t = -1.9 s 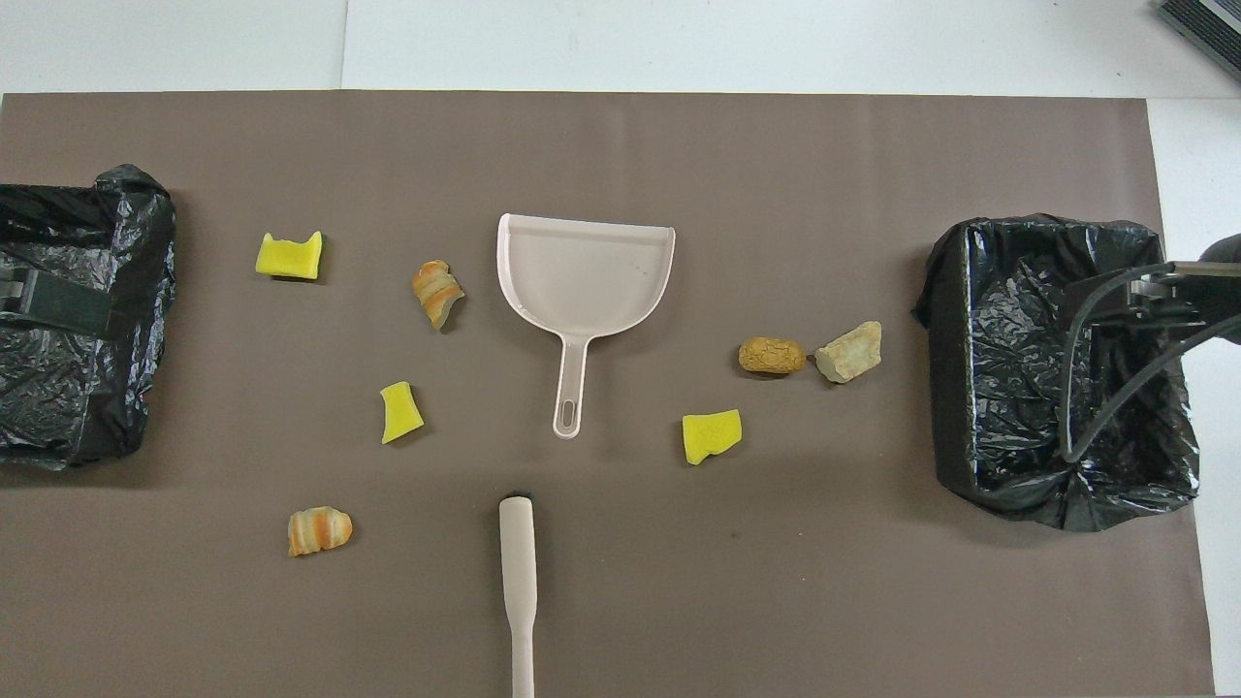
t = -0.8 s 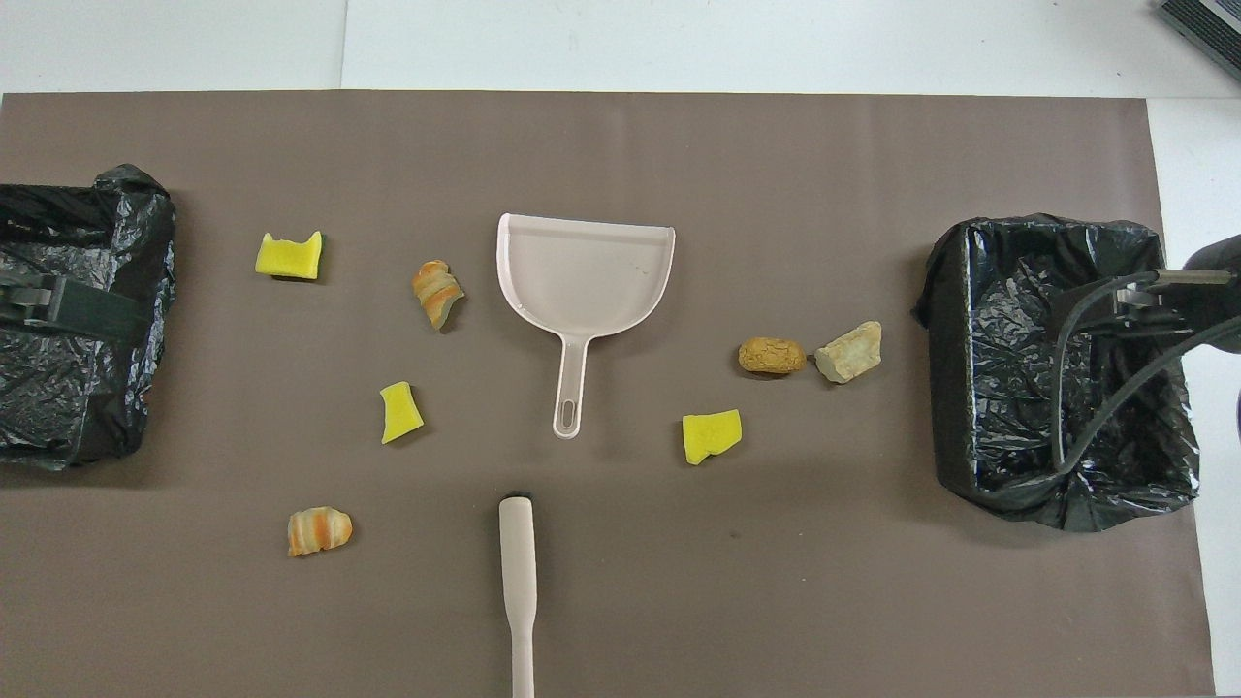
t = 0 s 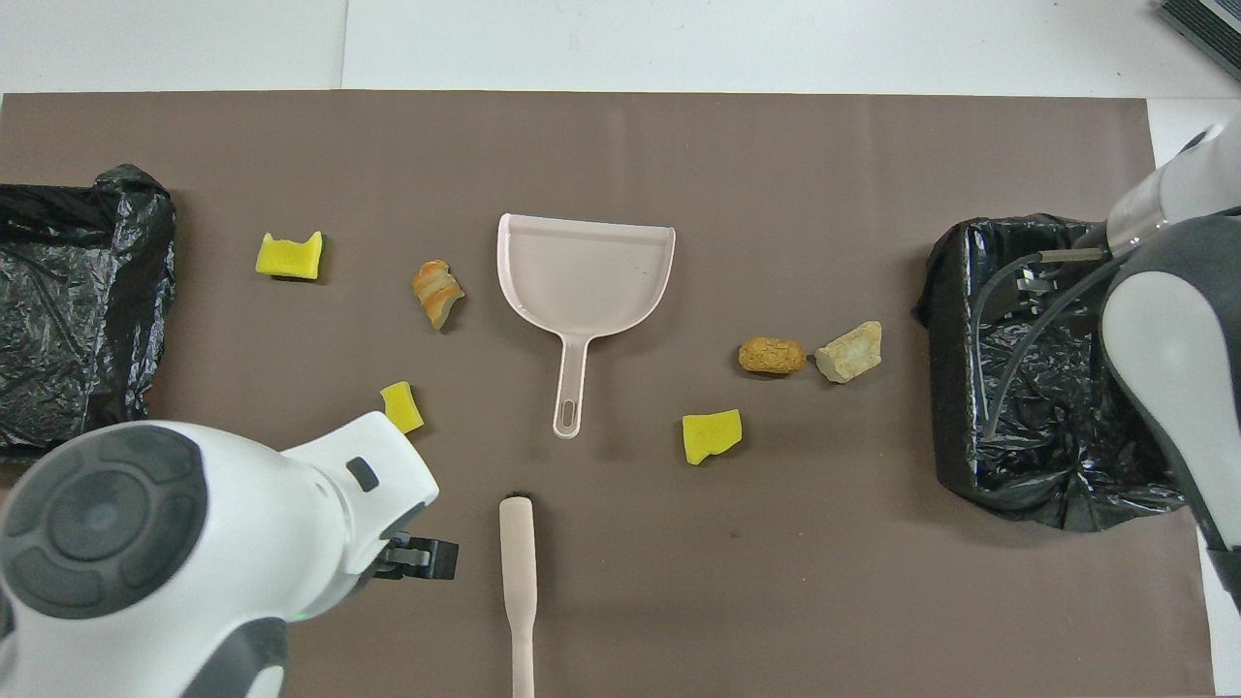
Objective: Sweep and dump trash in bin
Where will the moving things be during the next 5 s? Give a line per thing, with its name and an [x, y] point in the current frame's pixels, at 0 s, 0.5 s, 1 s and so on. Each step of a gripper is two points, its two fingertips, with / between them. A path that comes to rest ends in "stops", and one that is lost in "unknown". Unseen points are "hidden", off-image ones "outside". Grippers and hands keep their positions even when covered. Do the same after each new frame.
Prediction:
pale pink dustpan: [584, 293] [584, 293] [584, 293] [584, 293] [584, 293] [584, 293] [584, 293] [584, 293] [584, 291] [581, 279] [576, 257]
beige hand brush: [520, 607] [520, 607] [520, 607] [522, 607] [489, 580] [403, 554] [313, 587] [296, 583] [313, 501] [296, 399] [235, 306]
striped croissant piece: hidden [318, 529] [318, 529] [318, 529] [318, 529] [318, 529] [318, 529] [322, 528] [350, 497] [371, 474] [372, 470]
robot's left gripper: [421, 553]/[319, 543] [522, 627]/[433, 621] [549, 666]/[474, 661] [540, 672]/[490, 669] [535, 634]/[514, 634] [426, 611]/[402, 615] [345, 633]/[323, 647] [336, 612]/[319, 630] [382, 512]/[366, 528] [350, 428]/[333, 442] [259, 352]/[237, 359]
robot's right gripper: [1068, 327]/[977, 329] [982, 304]/[899, 311] [879, 303]/[798, 305] [837, 313]/[759, 314] [828, 315]/[750, 315] [761, 326]/[685, 318] [649, 358]/[576, 340] [612, 365]/[543, 351] [601, 379]/[544, 372] [579, 379]/[556, 376] [602, 344]/[577, 348]

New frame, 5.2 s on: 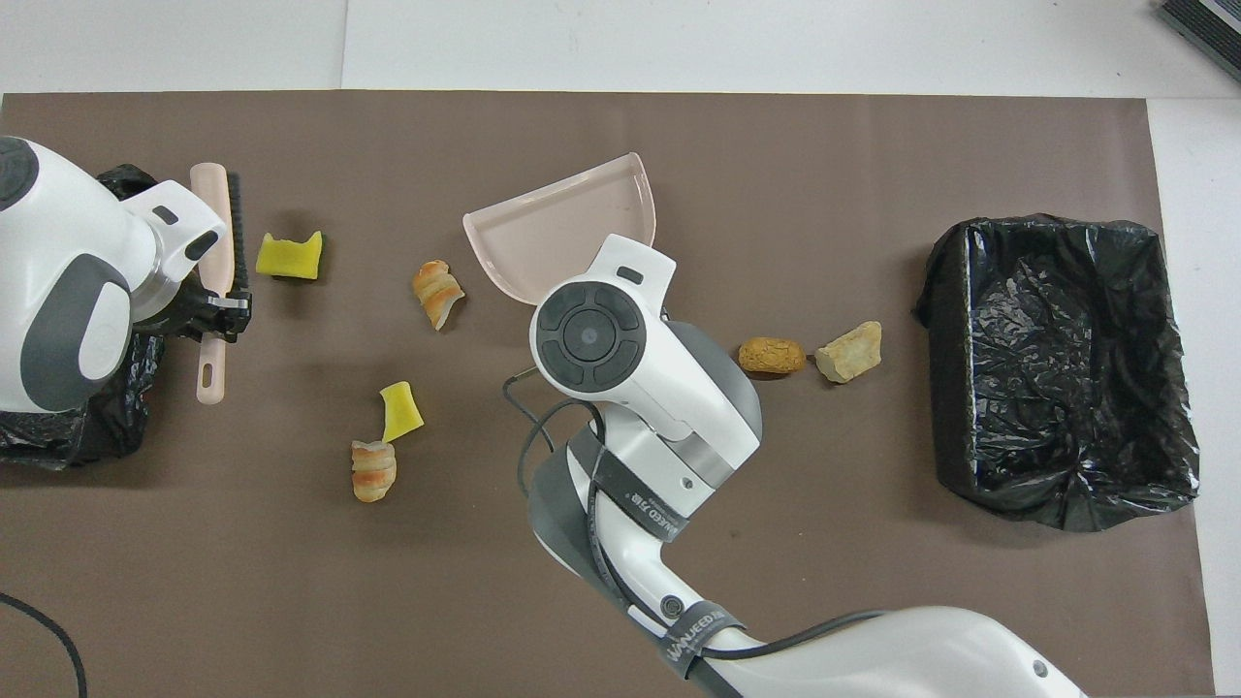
pale pink dustpan: [574, 250] [569, 287] [578, 336] [576, 348] [570, 347] stops
beige hand brush: [213, 273] [213, 238] [216, 255] [236, 310] [261, 382] [278, 366] [297, 291] [352, 241] [360, 261] [348, 301] [311, 325]
yellow sponge piece: [289, 256] [289, 256] [292, 259] [326, 310] [352, 380] [374, 369] stops
striped croissant piece: [438, 293] [438, 293] [438, 293] [438, 293] [438, 293] [438, 293] [438, 293] [438, 293] [437, 300] [426, 340] [423, 348]
robot's left gripper: [226, 331]/[203, 333] [193, 294]/[173, 286] [174, 301]/[160, 287] [190, 350]/[180, 334] [216, 428]/[205, 413] [232, 415]/[218, 401] [253, 342]/[238, 326] [309, 264]/[301, 246] [300, 266]/[300, 246] [283, 307]/[286, 287] [233, 331]/[232, 308]
robot's right gripper: [621, 336]/[597, 345] [666, 331]/[649, 349] [680, 333]/[674, 356] [674, 343]/[671, 366] [666, 337]/[665, 360] stops

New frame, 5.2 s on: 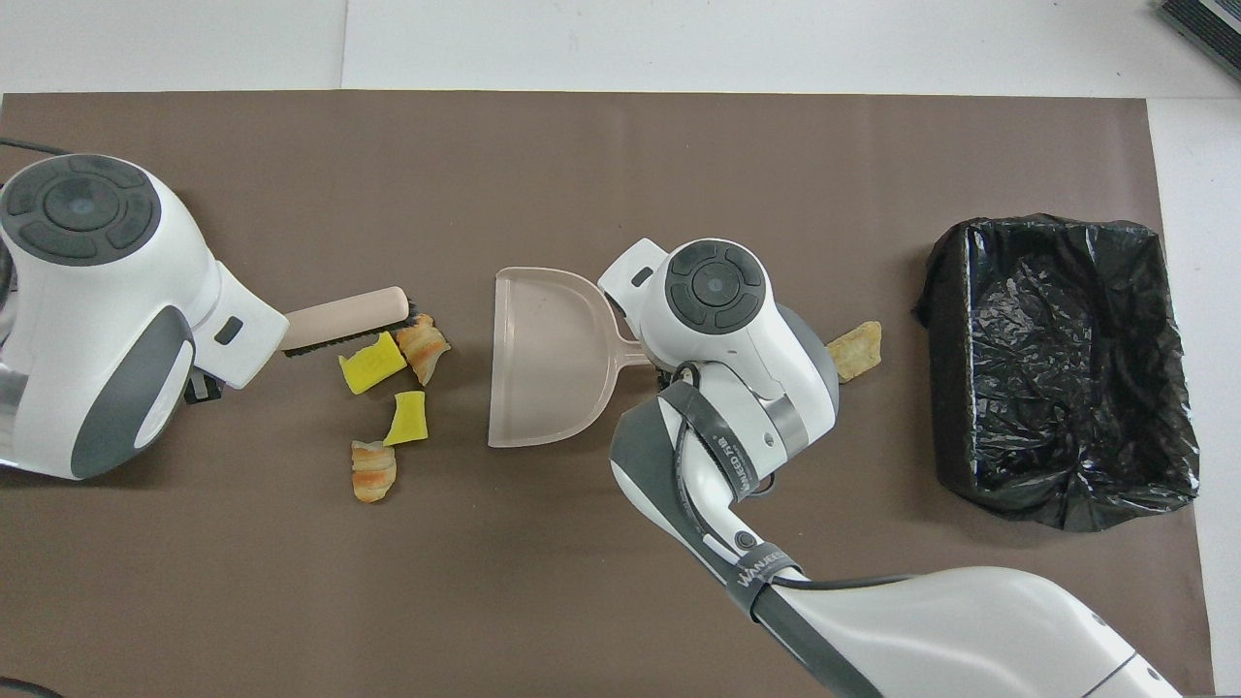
pale pink dustpan: [566, 355] [539, 392] stops
beige hand brush: [295, 332] [272, 374] [251, 395] [300, 384] [363, 413] [427, 443] [407, 462] [353, 510] [340, 524] [390, 499] [457, 458]
yellow sponge piece: [370, 363] [370, 363] [370, 363] [370, 363] [426, 392] [483, 422] [485, 423] [485, 423] [485, 423] [487, 422] [502, 408]
yellow sponge piece: [407, 419] [407, 419] [407, 419] [407, 419] [432, 443] [459, 469] [460, 470] [458, 472] [458, 473] [467, 473] [504, 462]
striped croissant piece: [423, 347] [423, 347] [423, 347] [423, 347] [464, 358] [507, 370] [508, 370] [508, 370] [508, 370] [508, 370] [512, 361]
striped croissant piece: [372, 469] [372, 469] [372, 469] [372, 469] hidden hidden hidden [372, 469] [381, 463] [394, 454] hidden
robot's left gripper: [204, 364]/[198, 342] [208, 439]/[192, 423] [234, 452]/[211, 446] [290, 438]/[271, 433] [355, 463]/[336, 457] [416, 497]/[396, 491] [423, 499]/[400, 503] [377, 566]/[355, 575] [355, 576]/[333, 585] [422, 540]/[401, 547] [491, 501]/[470, 507]
robot's right gripper: [663, 339]/[663, 363] [632, 370]/[634, 394] stops

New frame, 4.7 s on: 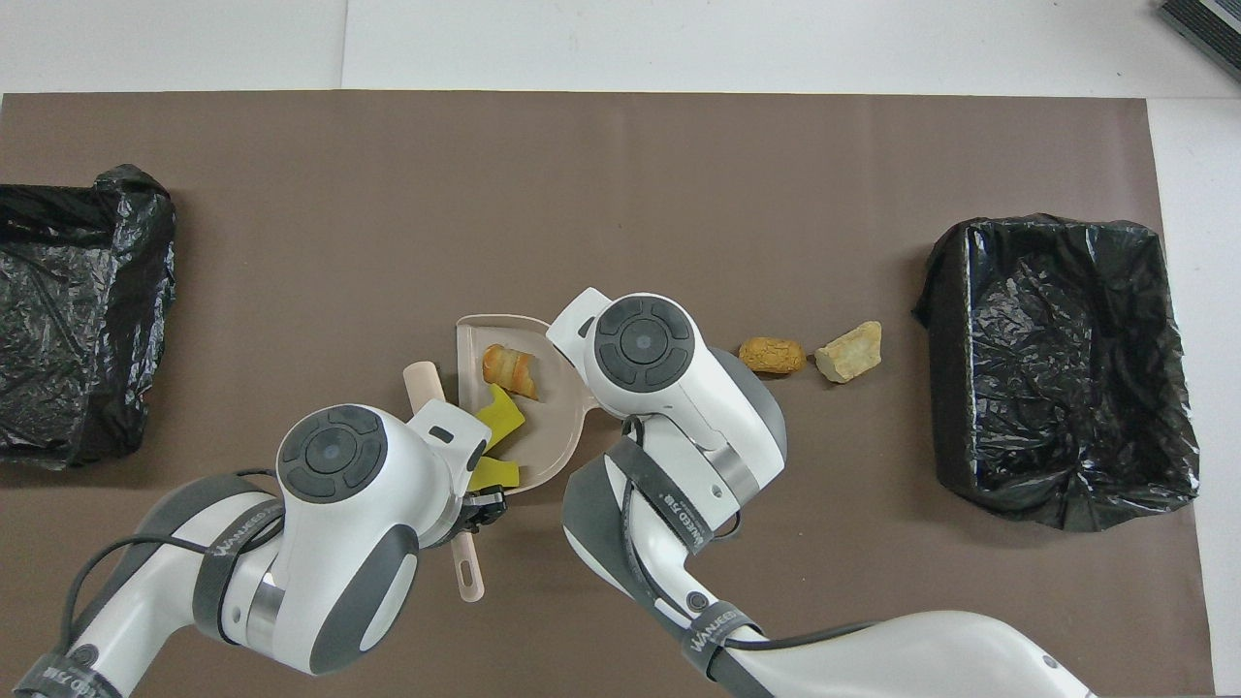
pale pink dustpan: [533, 399] [535, 399] [535, 399] [535, 399] [535, 399] [535, 399] [540, 397] [587, 371] [720, 323] [904, 297] [1078, 310]
beige hand brush: [444, 475] [460, 447] [403, 439] [349, 462] [377, 467] [450, 462] [455, 460] [446, 492] [467, 560] [501, 607] [516, 622]
yellow sponge piece: [493, 419] [508, 402] [503, 405] [502, 405] [502, 405] [528, 402] [539, 399] [586, 370] [719, 322] [900, 296] [1067, 305]
yellow sponge piece: [491, 473] [511, 456] [505, 466] [504, 467] [504, 467] [543, 451] [554, 446] [600, 418] [734, 374] [917, 352] [1090, 362]
striped croissant piece: [508, 370] [514, 355] [516, 355] [516, 355] [516, 355] [521, 355] [525, 352] [570, 323] [700, 272] [876, 243] [1036, 250]
striped croissant piece: hidden hidden [421, 436] [421, 436] [421, 436] [490, 431] [508, 425] [551, 394] [679, 346] [854, 322] [1016, 332]
robot's left gripper: [472, 520]/[451, 526] [488, 490]/[467, 496] [418, 484]/[396, 488] [368, 512]/[346, 516] [384, 515]/[363, 517] [471, 511]/[450, 514] [480, 505]/[460, 508] [453, 537]/[430, 540] [499, 632]/[475, 633] [531, 688]/[509, 689] [524, 685]/[503, 686]
robot's right gripper: [629, 380]/[630, 403] [632, 379]/[633, 403] [634, 378]/[635, 402] [634, 379]/[635, 403] [635, 379]/[636, 403] [635, 379]/[637, 403] [637, 379]/[638, 403] [680, 354]/[682, 378] [833, 283]/[833, 310] [1038, 250]/[1040, 278] [1238, 285]/outside

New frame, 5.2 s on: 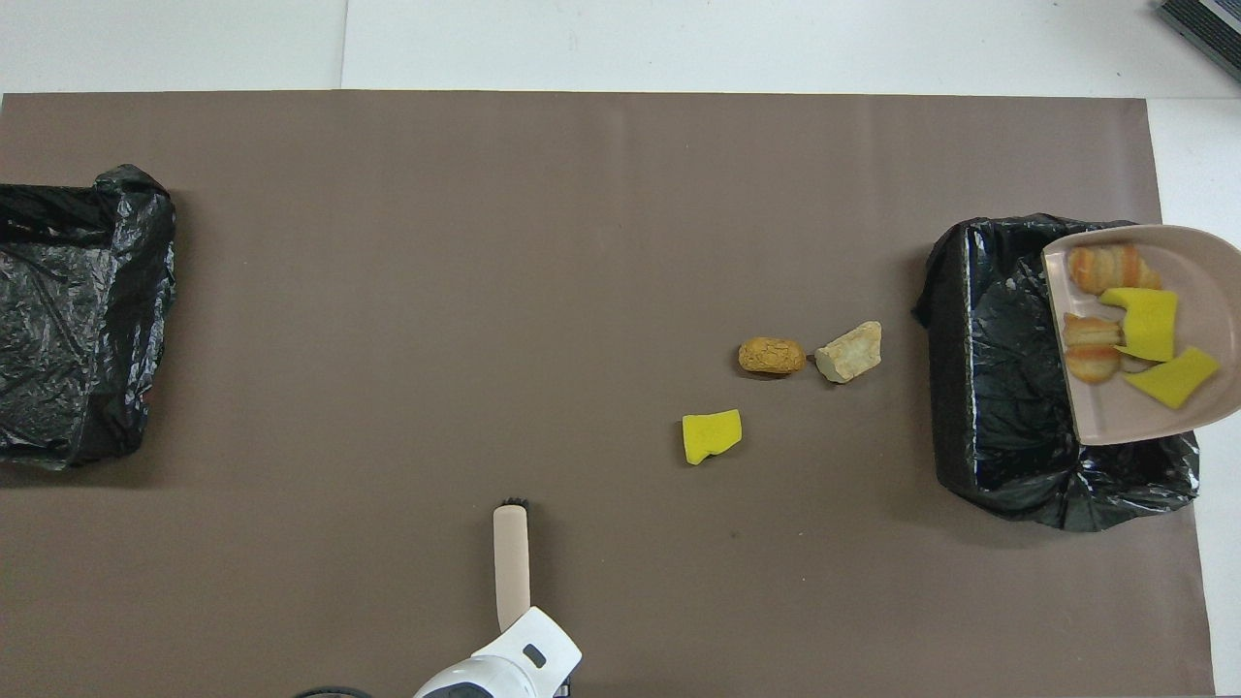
pale pink dustpan: [1160, 332] [1182, 358] [1187, 357] [1112, 327] [968, 279] [789, 245] [650, 259] [586, 278] [562, 287] stops
yellow sponge piece: [1144, 322] [1073, 387] [1032, 425] stops
yellow sponge piece: [1173, 378] [1113, 407] [1071, 379] hidden hidden [1070, 363] stops
striped croissant piece: [1111, 268] [1031, 331] [983, 357] hidden [983, 357] hidden [983, 357] stops
striped croissant piece: [1092, 349] [1027, 421] [997, 454] stops
robot's left gripper: [526, 679]/[505, 680] [526, 674]/[506, 674] [555, 634]/[517, 634] [503, 530]/[416, 525] [357, 390]/[262, 380] [174, 347]/[56, 338] [151, 332]/[32, 323] [142, 332]/[23, 323] [140, 332]/[21, 323] [138, 328]/[18, 327] [158, 327]/[38, 324]
robot's right gripper: outside outside outside outside [1075, 342]/[1057, 361] [853, 329]/[829, 340] [673, 354]/[649, 359] [584, 370]/[560, 371] [584, 362]/[540, 363] [570, 412]/[493, 416] [538, 554]/[459, 560]

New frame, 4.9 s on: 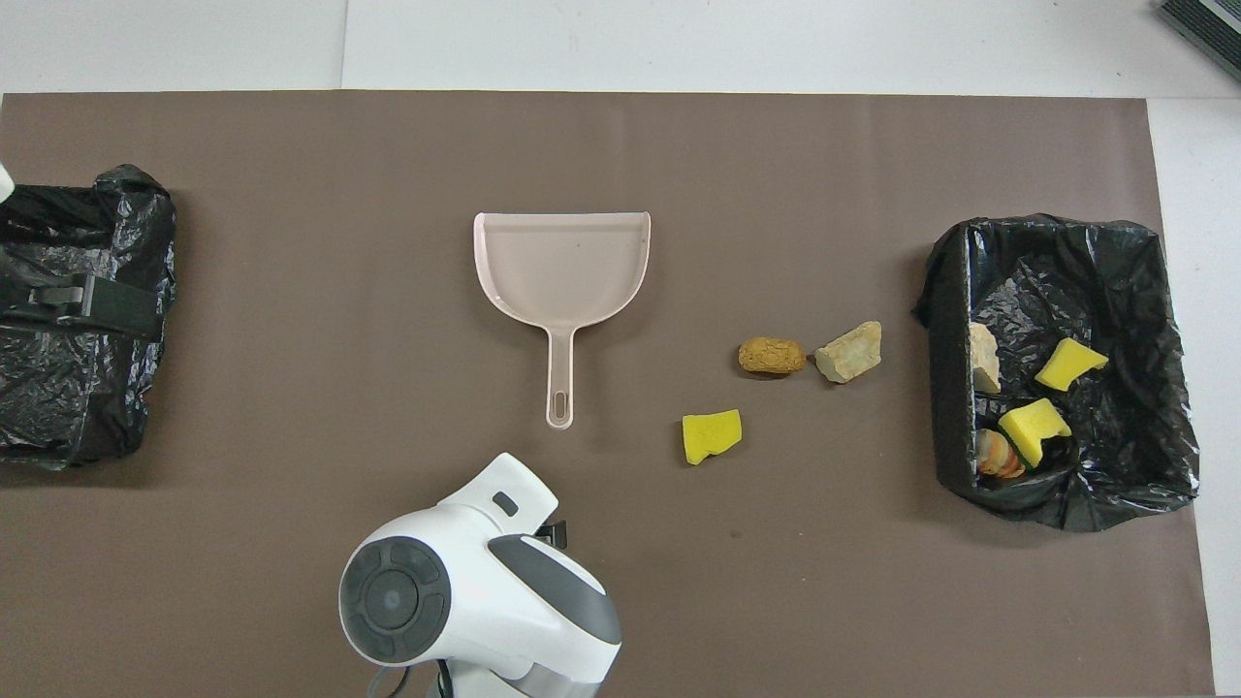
pale pink dustpan: [562, 287] [562, 287] [562, 287] [562, 287] [562, 287] [562, 277] [544, 274] [498, 308] [515, 396] [535, 451] [537, 483]
beige hand brush: [524, 599] [524, 599] [524, 599] [524, 599] [525, 599] [537, 588] [588, 552] [690, 494] [839, 393] [891, 382] [878, 396]
pale bread chunk: [849, 353] [849, 353] [849, 353] [849, 353] [849, 353] [849, 353] [849, 353] [849, 353] [849, 353] [841, 356] [826, 363]
robot's left gripper: [147, 327]/[27, 325] [269, 306]/[162, 294] [485, 325]/[399, 314] [589, 343]/[516, 342] [593, 357]/[526, 357] [573, 356]/[541, 355] [527, 338]/[505, 329] [422, 359]/[409, 337] [422, 429]/[415, 406] [443, 499]/[437, 474] [447, 532]/[437, 508]
robot's right gripper: [540, 524]/[461, 529] [555, 624]/[477, 630] [571, 659]/[494, 661] [563, 656]/[501, 660] [546, 655]/[520, 656] [539, 650]/[519, 651] [593, 623]/[571, 622] [709, 550]/[687, 550] [860, 441]/[839, 445] [952, 416]/[931, 420] [891, 435]/[872, 439]

